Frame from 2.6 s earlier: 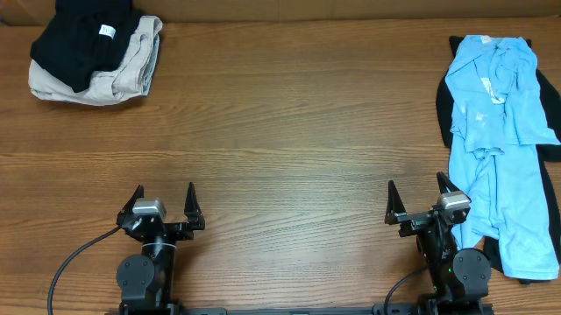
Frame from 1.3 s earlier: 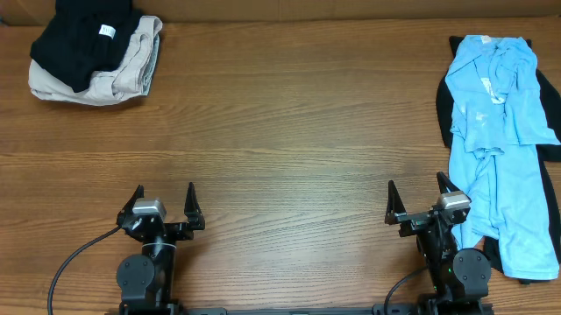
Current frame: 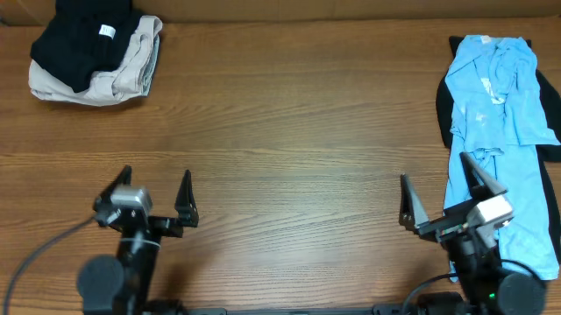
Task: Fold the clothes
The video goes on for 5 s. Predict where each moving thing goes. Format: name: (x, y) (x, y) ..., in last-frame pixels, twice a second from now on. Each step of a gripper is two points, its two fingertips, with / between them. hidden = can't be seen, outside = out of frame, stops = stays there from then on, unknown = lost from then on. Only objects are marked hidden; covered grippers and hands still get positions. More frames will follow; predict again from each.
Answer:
light blue printed t-shirt: (499, 156) (498, 156) (498, 157) (498, 157) (498, 157) (498, 157) (498, 157) (496, 153) (456, 161) (379, 182) (368, 181)
robot's left gripper: (132, 167)/(187, 171) (120, 116)/(178, 121) (144, 103)/(192, 106) (150, 101)/(197, 103) (150, 102)/(197, 102) (152, 102)/(195, 103) (161, 100)/(188, 100) (136, 50)/(159, 50) (73, 69)/(102, 65) (50, 78)/(82, 71) (198, 75)/(224, 85)
robot's right gripper: (403, 175)/(460, 154) (412, 99)/(471, 82) (376, 66)/(420, 63) (463, 92)/(486, 123) (467, 119)/(485, 148) (474, 128)/(482, 142) (479, 136)/(479, 136) (446, 95)/(446, 95) (254, 123)/(257, 123) (242, 154)/(266, 151) (371, 96)/(407, 114)

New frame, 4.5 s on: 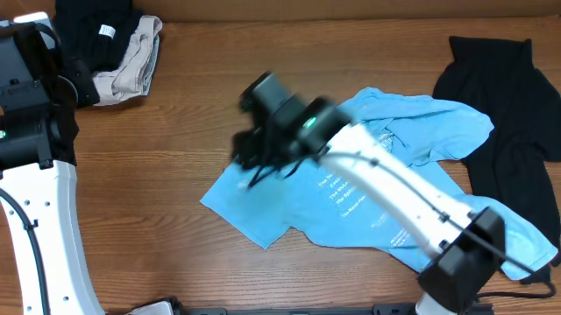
light blue printed t-shirt: (379, 182) (368, 181) (368, 181) (368, 181) (368, 181) (368, 181) (336, 172) (303, 164) stops
robot's left gripper: (50, 78)/(82, 71) (198, 75)/(224, 85) (280, 103)/(299, 120) (292, 113)/(309, 130) (292, 116)/(306, 130) (295, 126)/(295, 126) (227, 109)/(227, 109) (151, 110)/(183, 107) (131, 70)/(174, 63) (150, 125)/(200, 120) (173, 217)/(208, 205)
robot's right gripper: (242, 154)/(266, 151) (371, 96)/(407, 114) (387, 104)/(425, 122) (387, 105)/(425, 123) (388, 105)/(427, 123) (389, 106)/(427, 123) (388, 106)/(427, 123) (378, 106)/(415, 120) (411, 113)/(454, 132) (427, 188)/(467, 222) (383, 211)/(415, 242)

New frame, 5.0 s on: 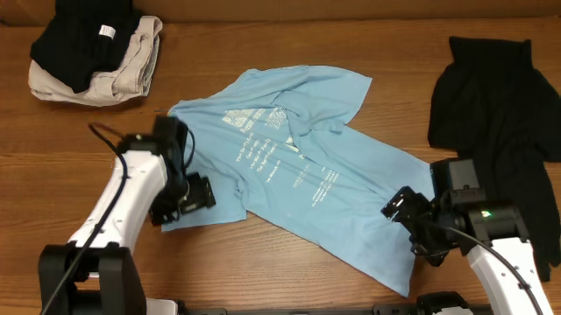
light blue printed t-shirt: (303, 164) (304, 164) (304, 163) (305, 163) (305, 162) (306, 160) (306, 158) (307, 158) (307, 151) (308, 139) (308, 110)
robot's left gripper: (173, 217)/(208, 205) (186, 225)/(208, 213) (195, 213)/(195, 213) (195, 192)/(196, 192) (195, 186)/(196, 186) (196, 182)/(196, 182) (195, 175)/(196, 175) (195, 176)/(196, 176) (195, 176)/(195, 176) (191, 173)/(191, 173) (105, 60)/(106, 60)
robot's right gripper: (383, 211)/(415, 242) (379, 219)/(409, 249) (381, 224)/(408, 252) (382, 253)/(403, 282) (379, 248)/(397, 273) (373, 228)/(391, 253) (401, 210)/(426, 238) (402, 229)/(428, 257) (399, 239)/(408, 254) (406, 238)/(406, 238) (492, 98)/(492, 98)

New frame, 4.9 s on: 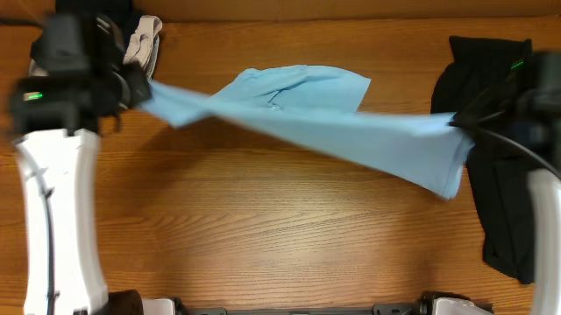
light blue printed t-shirt: (320, 119) (271, 100) (266, 151) (257, 74) (252, 15) (260, 30) (271, 69) (290, 98) (290, 78) (286, 47) (281, 15)
robot's left gripper: (132, 85)/(133, 85) outside outside outside outside (116, 28)/(117, 28) (113, 43)/(114, 43) (32, 52)/(33, 52) outside outside outside
robot's right gripper: (463, 120)/(463, 120) outside outside outside outside (443, 12)/(443, 12) (486, 32)/(486, 32) (552, 38)/(553, 38) outside outside outside

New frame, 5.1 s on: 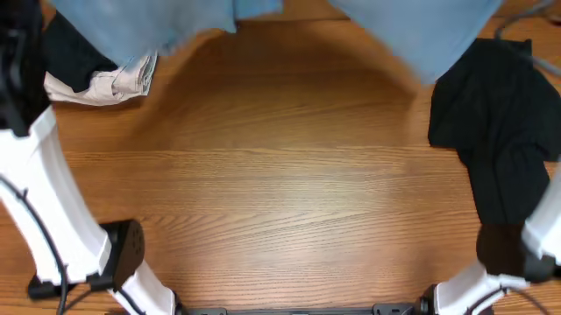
light blue printed t-shirt: (280, 9) (295, 54) (300, 82) (308, 132) (314, 145) stops
robot's left gripper: outside (144, 55)/(144, 55) (144, 96)/(144, 96) (163, 172)/(163, 172) (165, 180)/(166, 180) (175, 153)/(176, 153) (179, 148)/(179, 148) (179, 148)/(179, 148) (178, 145)/(178, 145) (177, 145)/(177, 145) (171, 150)/(171, 150)
robot's right gripper: outside (462, 20)/(462, 20) (474, 69)/(474, 69) (458, 188)/(458, 188) (444, 213)/(448, 216) (436, 206)/(439, 208) (407, 248)/(415, 258) (402, 250)/(420, 280) (405, 255)/(414, 271) (403, 256)/(410, 267) (410, 255)/(410, 255)

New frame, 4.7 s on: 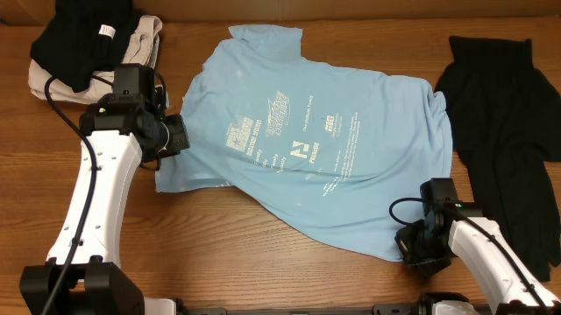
light blue printed t-shirt: (316, 146) (314, 142) (311, 136) (310, 129) (313, 125) (315, 125) (316, 118) (316, 118) (315, 119) (315, 122) (315, 128)
robot's left gripper: (176, 144)/(176, 143) (167, 151)/(167, 151) (166, 164)/(166, 164) (168, 125)/(168, 125) (205, 107)/(205, 107) (210, 100)/(210, 100) (208, 83)/(208, 83) (208, 81)/(209, 81) (214, 96)/(214, 96) (187, 109)/(187, 109) (177, 152)/(178, 152)
robot's right gripper: (405, 260)/(405, 260) (418, 232)/(418, 232) (429, 238)/(430, 239) (447, 197)/(447, 197) (450, 170)/(450, 170) (457, 165)/(457, 165) (467, 144)/(468, 144) (458, 150)/(458, 150) (455, 153)/(455, 153) (477, 168)/(477, 169) (476, 221)/(476, 221)

